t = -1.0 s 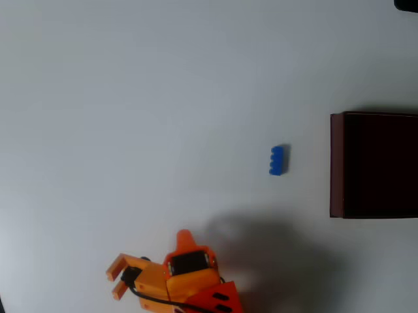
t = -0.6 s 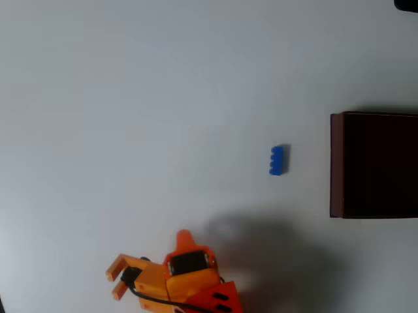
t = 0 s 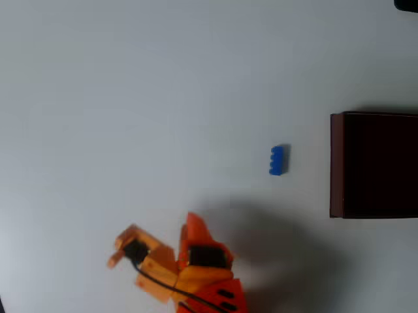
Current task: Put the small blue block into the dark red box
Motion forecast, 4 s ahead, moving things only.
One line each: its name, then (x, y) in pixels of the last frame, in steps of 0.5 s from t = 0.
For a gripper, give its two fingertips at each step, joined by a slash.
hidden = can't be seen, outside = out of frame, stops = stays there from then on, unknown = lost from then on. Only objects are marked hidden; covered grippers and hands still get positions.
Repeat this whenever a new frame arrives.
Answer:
small blue block: (276, 160) (276, 160) hidden hidden hidden hidden hidden hidden (359, 160)
orange robot gripper: (191, 213)/(184, 226) (261, 197)/(231, 206) (296, 183)/(265, 181) (290, 168)/(266, 165) (283, 162)/(270, 160) (306, 160)/(292, 158) (366, 172)/(351, 172) (300, 188)/(291, 196) (233, 204)/(231, 220)

